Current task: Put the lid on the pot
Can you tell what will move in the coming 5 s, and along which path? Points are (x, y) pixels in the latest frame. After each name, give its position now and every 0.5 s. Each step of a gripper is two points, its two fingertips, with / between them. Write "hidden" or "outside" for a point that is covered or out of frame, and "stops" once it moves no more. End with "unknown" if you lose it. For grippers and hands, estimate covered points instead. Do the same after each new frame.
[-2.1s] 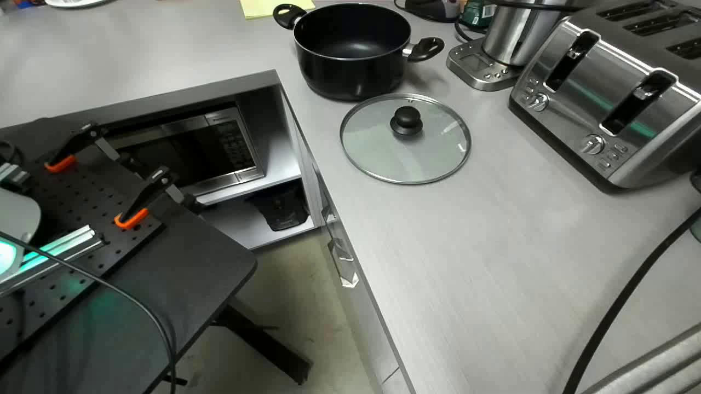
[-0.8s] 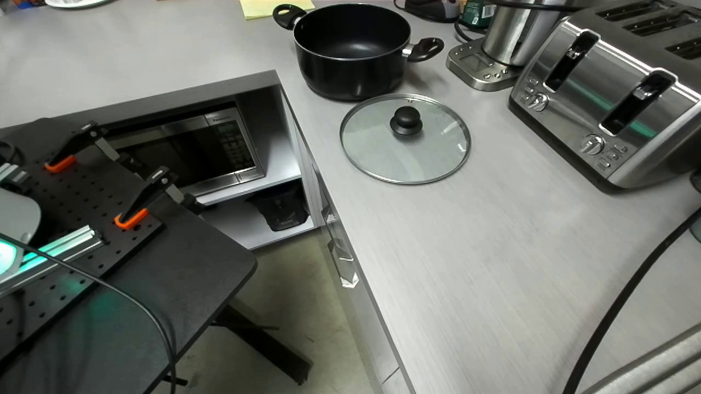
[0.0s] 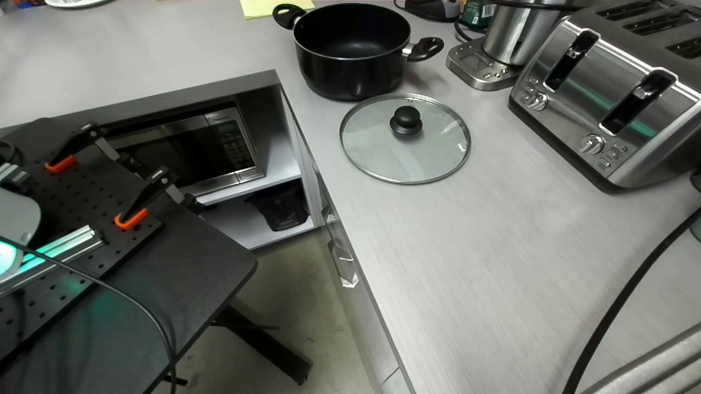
gripper: outside (298, 2)/outside (339, 41)/(331, 17) (366, 71)/(361, 46) (381, 101)/(383, 77) (394, 120)/(401, 96) (398, 123)/(408, 101) (397, 126)/(407, 105) (398, 129)/(407, 112) (405, 124)/(411, 113) (404, 113)/(409, 101)

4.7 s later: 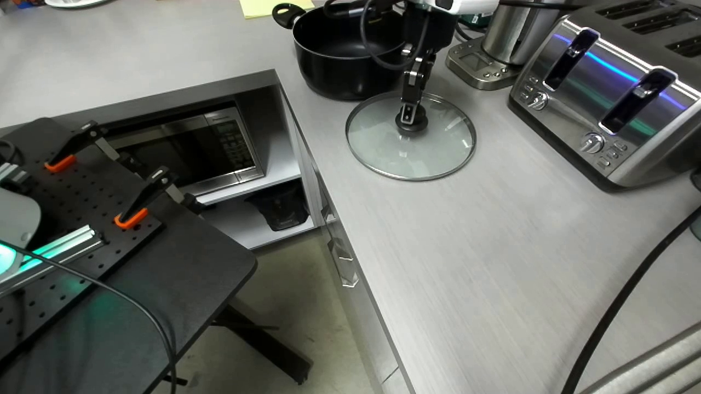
glass lid with black knob: (411, 135) (406, 123) (385, 114) (364, 103) (333, 59) (302, 15) (312, 8) (324, 3) (333, 1) (340, 5) (348, 9)
gripper: (407, 122)/(413, 110) (399, 112)/(404, 99) (375, 120)/(382, 106) (357, 92)/(364, 76) (333, 39)/(338, 22) outside outside outside outside outside outside

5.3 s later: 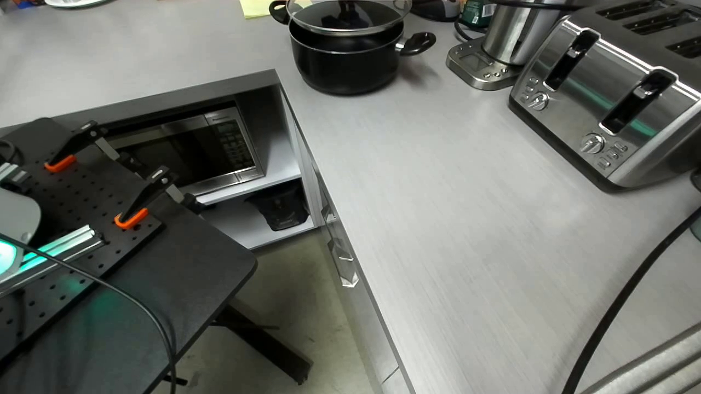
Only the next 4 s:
glass lid with black knob: (348, 10) (346, 12) (345, 16) (346, 20) (347, 23) (346, 23) (342, 21) stops
gripper: outside outside outside outside outside outside outside stops

